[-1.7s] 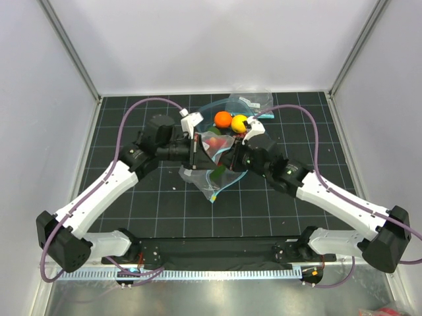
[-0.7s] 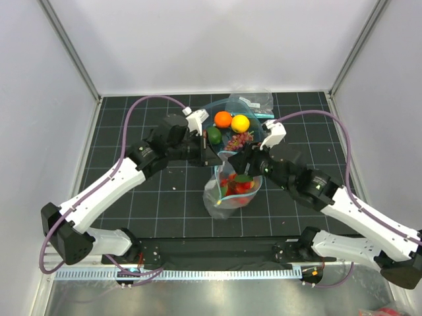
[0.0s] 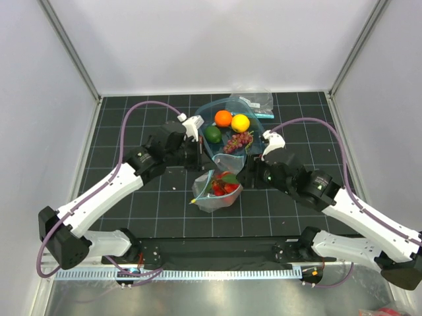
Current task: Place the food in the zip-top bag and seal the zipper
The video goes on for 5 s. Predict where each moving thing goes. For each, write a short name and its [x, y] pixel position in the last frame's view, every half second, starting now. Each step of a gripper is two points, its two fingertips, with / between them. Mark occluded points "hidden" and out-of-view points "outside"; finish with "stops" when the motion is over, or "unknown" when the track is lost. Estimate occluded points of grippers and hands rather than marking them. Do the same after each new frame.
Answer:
clear zip-top bag with blue zipper: [218, 184] [214, 181] [211, 172] [195, 165] [172, 165] [183, 155] [182, 151] [168, 152] [162, 153] stops
red fruit cluster with green leaves: [224, 185] [218, 184] [215, 176] [195, 172] [161, 178] [181, 172] [181, 168] [159, 166] [149, 165] stops
robot's left gripper: [216, 166]/[216, 166] [207, 160]/[207, 160] [176, 153]/[176, 153] [178, 152]/[178, 152] [168, 147]/[168, 147] [177, 132]/[177, 132] [161, 134]/[161, 134] [155, 133]/[155, 133] [164, 136]/[164, 136] stops
robot's right gripper: [237, 177]/[252, 175] [234, 178]/[234, 178] [206, 154]/[206, 154] [210, 144]/[210, 144] [199, 141]/[200, 140] [196, 128]/[212, 127] [221, 99]/[241, 100] [218, 109]/[235, 108] [211, 132]/[229, 131] [207, 136]/[224, 134] [207, 134]/[219, 132]

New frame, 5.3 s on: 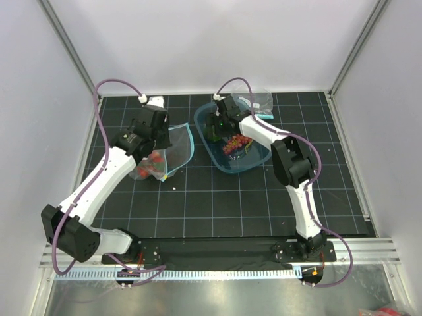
green lime: [213, 133] [211, 129] [212, 130] [212, 130] [212, 130] [215, 135] [214, 135] [200, 145] [183, 149] [177, 157] [172, 161]
robot's right gripper: [207, 138]/[223, 136] [214, 143]/[223, 141] [205, 131]/[222, 127] [203, 129]/[222, 126] [204, 131]/[220, 130] [209, 137]/[224, 135] [203, 136]/[218, 129] [199, 152]/[211, 140] [181, 152]/[192, 140] [167, 155]/[183, 144] [177, 144]/[195, 133]

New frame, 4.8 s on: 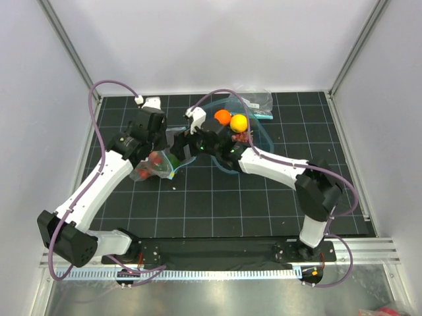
green lime: [172, 161] [171, 162] [171, 162] [171, 162] [171, 162] [171, 162] [171, 162] [171, 162] [166, 165] stops
yellow lemon: [239, 123] [239, 122] hidden hidden hidden [240, 127] [217, 131] [193, 143] [178, 151] [182, 156] [184, 157]
orange: [223, 118] hidden [223, 118] [223, 118] [227, 115] [236, 119] [241, 122] stops
robot's right gripper: [171, 150]/[188, 139] [195, 128]/[216, 121] [220, 122]/[241, 123] [229, 121]/[250, 122] [235, 124]/[251, 126] [236, 128]/[253, 129] [213, 135]/[227, 131] [190, 154]/[200, 142] [167, 154]/[182, 141] [176, 152]/[192, 140] [189, 155]/[196, 148]

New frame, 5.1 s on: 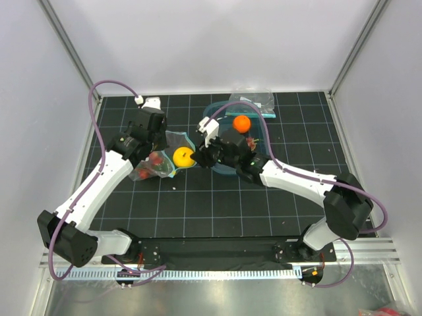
yellow lemon: [184, 157] [184, 157] [181, 155] [176, 151] [172, 145] [171, 145] [167, 146] [160, 148] stops
robot's right gripper: [191, 156]/[196, 151] [197, 162]/[197, 162] [194, 161]/[194, 161] [185, 157]/[185, 157] [180, 151]/[180, 151] [181, 150]/[181, 150] [176, 151]/[177, 151] [175, 156]/[175, 155] [209, 129]/[214, 127] [229, 121]/[251, 122] [234, 124]/[254, 126]

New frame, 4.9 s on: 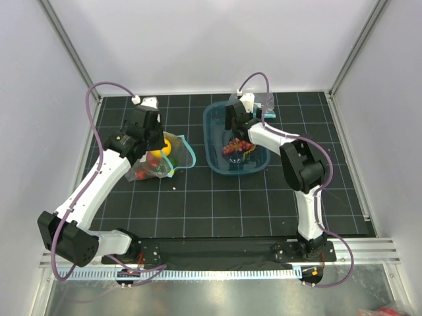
bunch of red grapes: [238, 146] [238, 147] [237, 147] [235, 150] [227, 152] [210, 151] [196, 144] [179, 153] [168, 163] [159, 163] [159, 166]
robot's right gripper: [233, 124]/[254, 126] [236, 130]/[257, 133] [238, 135]/[257, 143] [246, 142]/[252, 147] [234, 139]/[238, 140] [211, 138]/[215, 137] [196, 130]/[200, 129] [177, 142]/[181, 141] [167, 154]/[171, 152] [161, 154]/[165, 152] [166, 164]/[170, 162]

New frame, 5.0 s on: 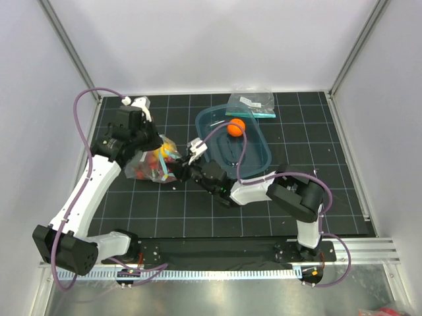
clear zip-top bag with blue zipper: [154, 161] [157, 163] [166, 161] [177, 162] [181, 161] [181, 161] [181, 161] [181, 161] [181, 161] [179, 163] [178, 163]
red fruit cluster with green leaves: [144, 168] [148, 169] [156, 173] [167, 179] stops
green lime: hidden hidden [187, 162] [193, 162] [196, 162] [196, 162] [196, 162] [196, 162] [196, 162] [193, 163] [193, 164]
yellow lemon: [164, 151] [169, 155] [174, 150] [178, 151] stops
bunch of red grapes: [159, 166] [160, 170] [167, 165] [176, 164] stops
orange: [236, 127] [236, 127] [236, 127] [236, 127] [236, 127] [236, 127] [235, 128] [239, 134] [226, 132] [208, 140] [192, 139]
robot's right gripper: [167, 164]/[171, 161] [162, 163]/[166, 160] [168, 151]/[184, 144] [186, 142]/[204, 136] [195, 137]/[213, 135] [229, 120]/[246, 131] [230, 121]/[245, 134] [232, 129]/[246, 138] [218, 132]/[234, 134] [200, 146]/[216, 139] [184, 146]/[198, 136]

